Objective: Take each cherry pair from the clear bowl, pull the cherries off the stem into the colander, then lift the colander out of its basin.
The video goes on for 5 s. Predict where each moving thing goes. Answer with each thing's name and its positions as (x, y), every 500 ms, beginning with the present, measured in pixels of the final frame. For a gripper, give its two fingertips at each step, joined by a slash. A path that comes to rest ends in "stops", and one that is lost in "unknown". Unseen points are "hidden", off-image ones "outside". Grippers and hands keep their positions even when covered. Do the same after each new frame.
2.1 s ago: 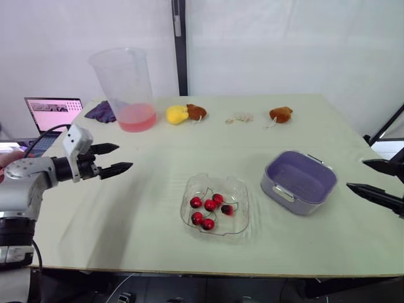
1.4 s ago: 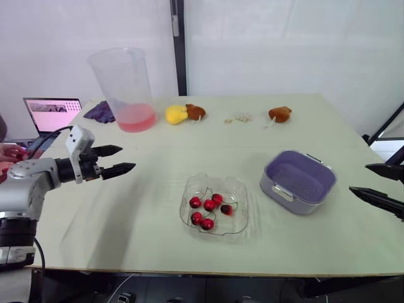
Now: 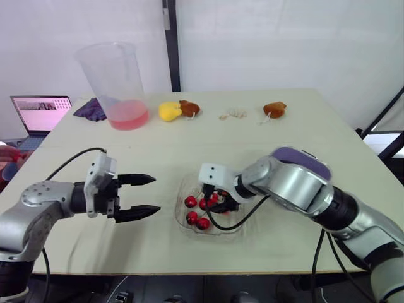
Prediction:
red cherry: (205, 204) (205, 203) (205, 204) (205, 203) (205, 204) (202, 189) (193, 153) (187, 136) (186, 136) (184, 136) (184, 133)
red cherry: (191, 202) (191, 199) (190, 201) (190, 202) (190, 203) (187, 191) (180, 160) (176, 145) (172, 144) (168, 142) (167, 138)
green cherry stem: (203, 191) (203, 190) (203, 191) hidden hidden (196, 169) (189, 142) (183, 125) (182, 125) (180, 125) (179, 122)
left gripper: (157, 179)/(161, 208) (159, 177)/(164, 206) (159, 177)/(164, 205) (158, 176)/(163, 204) (155, 175)/(160, 204) (155, 153)/(163, 177) (163, 122)/(174, 133) (171, 113)/(182, 116) (175, 114)/(186, 117) (178, 114)/(189, 117) (178, 110)/(189, 114)
right gripper: (213, 193)/(209, 209) (218, 197)/(217, 207) (213, 197)/(211, 209) (203, 197)/(201, 211) (203, 198)/(201, 211) (201, 184)/(200, 194) (188, 148)/(191, 158) (180, 131)/(184, 143) (178, 132)/(182, 143) (181, 130)/(184, 146) (201, 123)/(198, 156)

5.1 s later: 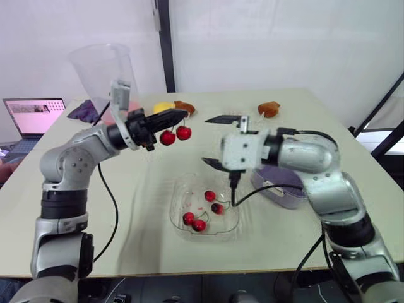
red cherry: (184, 133) (195, 141) (200, 139) (200, 146) (234, 149) (284, 169) (301, 183) (300, 182) hidden hidden hidden
red cherry: (167, 138) (177, 144) (182, 144) (183, 146) (181, 146) (182, 149) (185, 150) (189, 148) (189, 148) (190, 147) (227, 160)
green cherry stem: (179, 122) (190, 127) (195, 126) (196, 129) (194, 130) (194, 133) (198, 134) (202, 131) (202, 132) (203, 133) (199, 140)
left gripper: (178, 109)/(189, 113) (191, 115)/(200, 119) (197, 114)/(206, 118) (198, 116)/(207, 120) (195, 116)/(204, 119) (195, 119)/(204, 122) (199, 120)/(208, 123) (203, 117)/(211, 121) (204, 118)/(212, 121) (205, 119)/(213, 122) (202, 126)/(211, 129)
right gripper: (205, 121)/(201, 158) (220, 126)/(208, 145) (198, 131)/(187, 147) (193, 137)/(190, 145) (229, 142)/(225, 148) (280, 152)/(269, 162) (261, 153)/(248, 170) (196, 141)/(189, 165) (191, 138)/(180, 149) (191, 140)/(181, 149) (231, 147)/(221, 161)

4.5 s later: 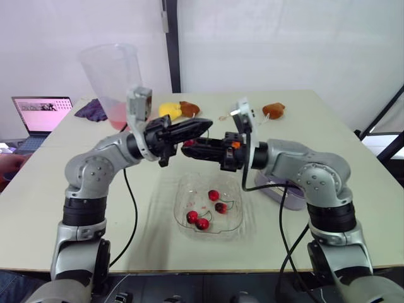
red cherry: (190, 147) (227, 160) (264, 173) (285, 180) (283, 179) (282, 179) hidden hidden hidden hidden hidden
green cherry stem: (203, 133) (199, 140) (196, 147) (175, 161) (126, 186) (109, 218) stops
left gripper: (205, 119)/(213, 122) (202, 126)/(211, 129) (200, 133)/(209, 136) (178, 147)/(186, 150) (126, 174)/(134, 174) (104, 203)/(110, 203) (125, 191)/(128, 200) (146, 179)/(145, 198) (167, 168)/(162, 196) (164, 172)/(163, 201) (164, 173)/(164, 202)
right gripper: (191, 140)/(181, 149) (231, 147)/(221, 161) (271, 154)/(261, 174) (280, 148)/(273, 173) (241, 123)/(244, 151) (239, 124)/(241, 150) (235, 139)/(234, 166) (231, 154)/(228, 182) (227, 169)/(222, 198) (210, 194)/(207, 219) (202, 205)/(202, 227)

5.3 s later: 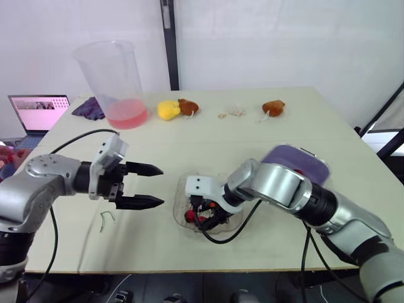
red cherry: (201, 222) (201, 218) (207, 166) (201, 160) (194, 153) (187, 147) (184, 143) (191, 145) (197, 146) (196, 147) (199, 163)
red cherry: (190, 216) (190, 214) (196, 168) (188, 161) (181, 153) (174, 146) (170, 144) (176, 146) (180, 148) stops
green cherry stem: hidden hidden (206, 155) (200, 148) (194, 141) (188, 134) (184, 130) (190, 131) (195, 132) stops
left gripper: (163, 173)/(165, 201) (163, 172)/(165, 201) (172, 146)/(179, 164) (176, 138)/(184, 151) (181, 130)/(190, 138) (185, 122)/(195, 126) (180, 119)/(190, 122) (187, 119)/(196, 122) (193, 120)/(202, 123) stops
right gripper: (199, 208)/(198, 229) (200, 212)/(199, 224) (205, 161)/(210, 171) (197, 155)/(203, 165) (189, 148)/(196, 159) (182, 142)/(189, 153) (203, 117)/(192, 146) (208, 128)/(194, 144) (201, 138)/(189, 147) (197, 140)/(187, 147) (199, 156)/(191, 163)

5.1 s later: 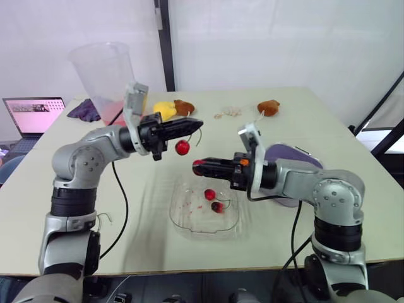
red cherry: (200, 167) (259, 157) (289, 177) (277, 177) hidden hidden hidden hidden hidden (278, 167) (280, 167)
red cherry: (182, 148) (184, 151) (186, 154) (190, 151) (191, 151) (191, 150) (195, 160) (205, 181) (246, 183) (286, 184) (285, 185)
green cherry stem: (196, 136) (197, 139) (200, 142) (203, 139) (204, 138) (205, 138) (205, 137) (205, 138) (196, 142) (187, 146) (142, 182)
left gripper: (195, 119)/(204, 122) (196, 122)/(205, 126) (199, 127)/(207, 131) (203, 124)/(211, 127) (204, 123)/(212, 126) (205, 121)/(213, 125) (205, 121)/(213, 124) (207, 121)/(215, 124) (197, 126)/(205, 129) (187, 131)/(196, 134) (141, 168)/(150, 170)
right gripper: (200, 160)/(192, 167) (260, 151)/(251, 159) (293, 164)/(283, 175) (285, 136)/(271, 156) (249, 139)/(236, 155) (213, 142)/(202, 153) (196, 153)/(186, 163) (205, 174)/(197, 186) (252, 162)/(244, 179) (298, 150)/(291, 172) (252, 130)/(259, 156)

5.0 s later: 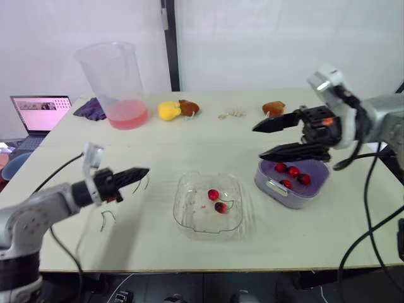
green cherry stem: (142, 182) (128, 206) (124, 198) (122, 203) (121, 203) (121, 203) (120, 203) stops
red cherry pair with stem: (218, 201) (218, 201) (219, 201) (219, 201) (218, 201) (218, 201) (218, 201) (216, 201) (208, 197) (198, 199) (194, 208)
left gripper: (141, 168)/(150, 170) (128, 194)/(135, 194) (110, 173)/(126, 174) (142, 139)/(150, 155) (179, 150)/(180, 177) (170, 159)/(173, 184) (165, 161)/(170, 186) (164, 160)/(171, 185) (165, 160)/(173, 184) (164, 163)/(172, 187) (161, 166)/(170, 190)
right gripper: (252, 130)/(259, 156) (244, 131)/(247, 157) (245, 139)/(246, 164) (268, 155)/(264, 182) (266, 169)/(256, 197) (226, 179)/(218, 206) (215, 193)/(211, 215) (217, 199)/(214, 212) (213, 194)/(213, 204) (202, 191)/(207, 202) (196, 197)/(205, 208)

